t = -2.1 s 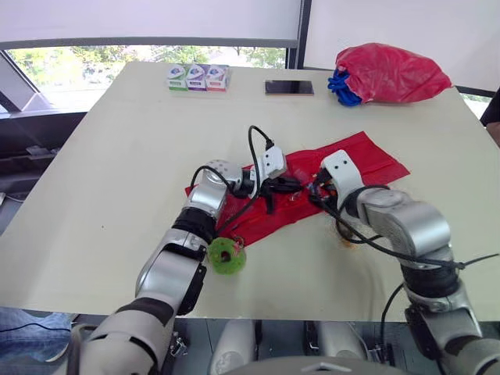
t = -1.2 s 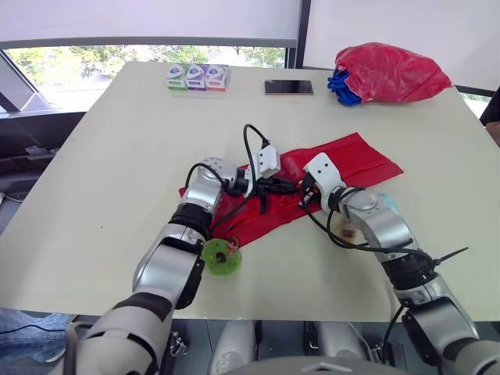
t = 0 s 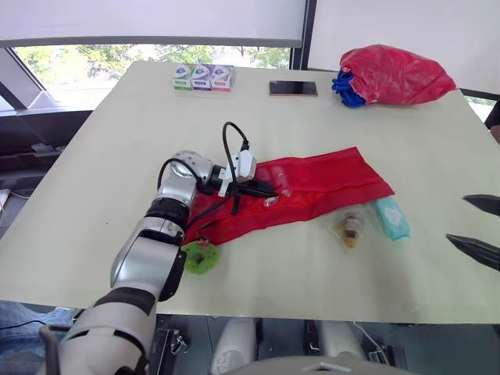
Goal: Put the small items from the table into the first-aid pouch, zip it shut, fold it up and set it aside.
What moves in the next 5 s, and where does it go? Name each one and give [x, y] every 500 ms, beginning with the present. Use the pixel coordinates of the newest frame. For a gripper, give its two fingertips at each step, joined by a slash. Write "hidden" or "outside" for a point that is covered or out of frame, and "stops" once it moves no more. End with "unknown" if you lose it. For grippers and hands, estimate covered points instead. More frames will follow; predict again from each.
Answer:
red first-aid pouch: [284, 195] [285, 195] [286, 193] [288, 193] [294, 196] [289, 203] [282, 213] [286, 213] [284, 214] [278, 217] [277, 218]
small brown bottle in clear wrap: [352, 229] [352, 230] [351, 229] [339, 220] [320, 210] [308, 194] [303, 187] [305, 191] [305, 191] [298, 187] [295, 183]
green donut zipper charm: [200, 257] [201, 257] [205, 255] [208, 255] [210, 255] [224, 275] [253, 301] [269, 306] [269, 302] stops
left gripper: [277, 191]/[278, 195] [277, 191]/[279, 195] [283, 189]/[285, 194] [288, 188]/[290, 193] [293, 194]/[294, 198] [299, 203]/[299, 207] [301, 207]/[302, 212] [302, 208]/[303, 212] [300, 203]/[301, 207] [299, 199]/[300, 203] [299, 198]/[301, 202]
right gripper: [462, 198]/[446, 235] [400, 224]/[382, 255] [370, 229]/[357, 242] [345, 223]/[336, 229] [326, 211]/[319, 218] [316, 197]/[310, 203] [312, 193]/[306, 198] [318, 196]/[307, 204] [327, 200]/[318, 205] [317, 195]/[312, 199] [308, 192]/[303, 196]

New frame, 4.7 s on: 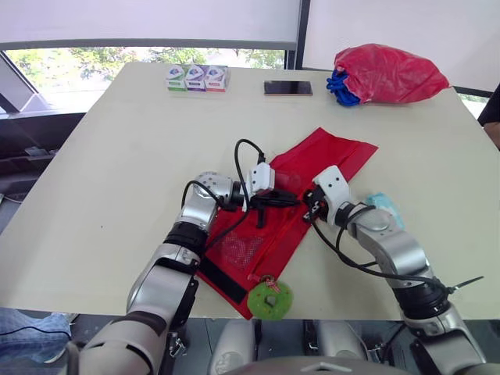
red first-aid pouch: [277, 218] [276, 218] [275, 209] [276, 210] [271, 216] [268, 213] [266, 213] [269, 213] [271, 213] [269, 210] [258, 187]
small purple-labelled bottle: [283, 186] [283, 184] [282, 180] [283, 181] [274, 187] [268, 190] [267, 190] [271, 190] [272, 191] [271, 189] [252, 177]
small brown bottle in clear wrap: [295, 185] [294, 182] [291, 174] [292, 176] [286, 182] [280, 180] [280, 179] [284, 179] [284, 180] [284, 178] [268, 170]
green donut zipper charm: [270, 300] [271, 299] [286, 296] [288, 294] [279, 292] [266, 287] [267, 287] [271, 286] [276, 287] [264, 283] [212, 248]
left gripper: [299, 198]/[301, 202] [299, 198]/[301, 202] [300, 198]/[302, 202] [299, 198]/[301, 202] [287, 190]/[288, 199] [274, 184]/[276, 211] [222, 206]/[240, 234] [186, 229]/[210, 242] [194, 244]/[199, 250] [188, 230]/[190, 233] [168, 180]/[171, 184]
right gripper: [308, 191]/[303, 195] [308, 193]/[304, 196] [307, 191]/[303, 195] [311, 194]/[307, 198] [319, 197]/[316, 199] [347, 190]/[340, 202] [354, 175]/[341, 209] [339, 167]/[328, 211] [331, 166]/[321, 212] [321, 167]/[311, 213] [344, 168]/[328, 207]

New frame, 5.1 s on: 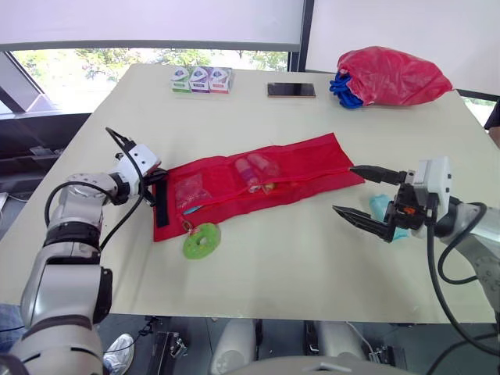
red first-aid pouch: [256, 183] [272, 178] [275, 177] [275, 176] [273, 176] [255, 184] [243, 189] [242, 189] [241, 188] [241, 183] [245, 180]
small purple-labelled bottle: [248, 175] [264, 171] [268, 169] hidden [263, 167] hidden hidden hidden [235, 176] hidden hidden
small brown bottle in clear wrap: [265, 169] [281, 167] [286, 166] hidden hidden [259, 175] hidden hidden hidden [252, 169] [254, 167]
green donut zipper charm: [202, 241] [202, 228] [201, 222] hidden hidden hidden hidden hidden [167, 216] [168, 216] [171, 218]
left gripper: [164, 170]/[167, 173] [187, 150]/[199, 151] [232, 141]/[249, 151] [302, 155]/[304, 187] [305, 175]/[306, 190] [285, 191]/[286, 195] [278, 193]/[279, 205] [288, 185]/[288, 211] [298, 180]/[298, 207] [307, 179]/[309, 191] [315, 177]/[316, 180]
right gripper: [349, 169]/[332, 206] [362, 172]/[343, 207] [376, 174]/[353, 207] [393, 176]/[366, 206] [405, 182]/[378, 212] [410, 190]/[385, 221] [411, 194]/[386, 226] [410, 196]/[386, 229] [410, 198]/[386, 232] [412, 202]/[386, 232] [410, 208]/[387, 234]

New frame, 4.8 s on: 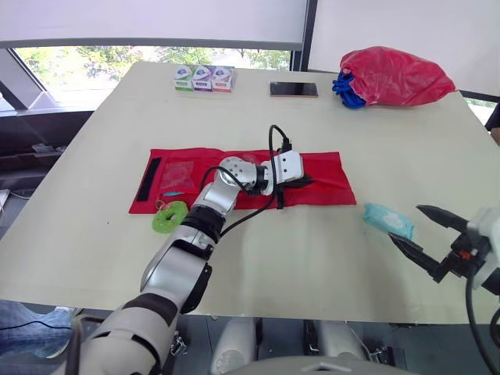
red first-aid pouch: [242, 180] [249, 180] [255, 180] [262, 182] [272, 187] [280, 191] [284, 192] [285, 194] [283, 195] [320, 197] [358, 200]
small purple-labelled bottle: hidden hidden hidden hidden [266, 178] [271, 181] [276, 183] hidden [274, 185] [309, 188] [343, 190]
small brown bottle in clear wrap: [252, 166] [257, 167] [263, 168] [270, 170] [279, 173] [288, 178] [293, 180] hidden [294, 183] [328, 185] [362, 188]
light blue wipes packet: [388, 221] [389, 222] [377, 212] [362, 200] [353, 193] [356, 189] [360, 188] [357, 189] [355, 188] [391, 191] [427, 194]
green donut zipper charm: [170, 217] [173, 218] [175, 220] [178, 222] [183, 223] [189, 227] [193, 230] [192, 231] [191, 232] [225, 233] [260, 234]
left gripper: [312, 178]/[314, 181] [318, 175]/[319, 178] [323, 174]/[325, 178] [332, 179]/[332, 182] [342, 189]/[343, 193] [352, 195]/[353, 199] [359, 191]/[359, 195] [359, 173]/[371, 206] [277, 180]/[276, 218] [264, 181]/[267, 215] [251, 183]/[257, 213]
right gripper: [416, 206]/[388, 233] [402, 211]/[384, 236] [386, 209]/[374, 226] [370, 203]/[361, 212] [358, 196]/[349, 203] [360, 194]/[350, 201] [380, 205]/[362, 214] [409, 213]/[380, 217] [380, 214]/[375, 216] [423, 210]/[405, 219] [466, 206]/[435, 222]

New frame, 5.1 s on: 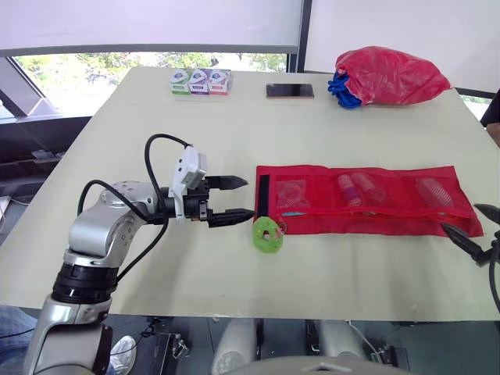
red first-aid pouch: [366, 201] [368, 202] [370, 202] [370, 202] [370, 202] [368, 202] [364, 200] [361, 199] [344, 199] [324, 198] [301, 197]
small purple-labelled bottle: [350, 191] [352, 191] [354, 192] [354, 192] [354, 192] [353, 191] [350, 190] [346, 189] [331, 188] [311, 189] [289, 188]
small brown bottle in clear wrap: [369, 188] [371, 189] [373, 190] [373, 190] [373, 190] [373, 189] [370, 188] [366, 188] [350, 186] [331, 186] [309, 185]
light blue wipes packet: [434, 195] [436, 196] [437, 197] [438, 196] [438, 196] [438, 196] [435, 195] [431, 193] [415, 188] [397, 189] [374, 188]
green donut zipper charm: [267, 234] [269, 234] [271, 235] [273, 236] [274, 236] [273, 234] [279, 224] [300, 201] [376, 199] [446, 207] [439, 211]
left gripper: [248, 183]/[255, 213] [237, 190]/[255, 198] [270, 189]/[275, 186] [270, 194]/[275, 191] [269, 196]/[274, 194] [267, 198]/[272, 196] [265, 200]/[269, 198] [260, 202]/[265, 200] [244, 203]/[249, 201] [222, 204]/[227, 202] [200, 205]/[205, 202]
right gripper: [474, 205]/[441, 223] [399, 189]/[378, 225] [373, 185]/[354, 223] [356, 186]/[341, 226] [326, 201]/[314, 241] [286, 225]/[277, 263] [278, 224]/[270, 252] [301, 203]/[296, 209] [381, 202]/[376, 204] [451, 209]/[445, 214] [458, 215]/[441, 216]

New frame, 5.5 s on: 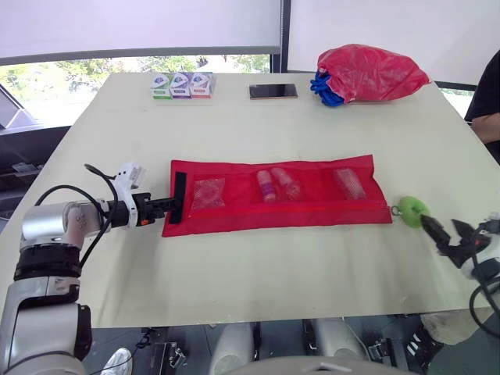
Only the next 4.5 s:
red first-aid pouch: [277, 196] [280, 195] [280, 195] [278, 194] [284, 194] [323, 196] [295, 200] [286, 202] stops
small purple-labelled bottle: [266, 187] [270, 185] [270, 185] [268, 185] [272, 186] [302, 191] hidden hidden hidden hidden
small brown bottle in clear wrap: [287, 184] [290, 183] [291, 183] [288, 183] [293, 184] [324, 189] hidden hidden hidden hidden
light blue wipes packet: [350, 185] [354, 186] [354, 185] [352, 183] [355, 180] [379, 176] hidden hidden hidden hidden
green donut zipper charm: [414, 213] [417, 215] [416, 215] [410, 210] [410, 200] [439, 175] [346, 188] [304, 203] [283, 216] [275, 222]
left gripper: [177, 205]/[182, 202] [172, 184]/[190, 195] [241, 171]/[241, 209] [250, 172]/[249, 214] [258, 171]/[257, 215] [262, 157]/[262, 202] [258, 152]/[263, 196] [236, 164]/[247, 196] [210, 180]/[229, 197] [200, 200]/[219, 204]
right gripper: [452, 220]/[421, 216] [398, 233]/[374, 229] [376, 214]/[371, 213] [376, 205]/[371, 204] [383, 196]/[378, 194] [417, 186]/[413, 184] [338, 210]/[335, 211] [325, 201]/[319, 218] [334, 183]/[324, 217] [343, 166]/[332, 207]

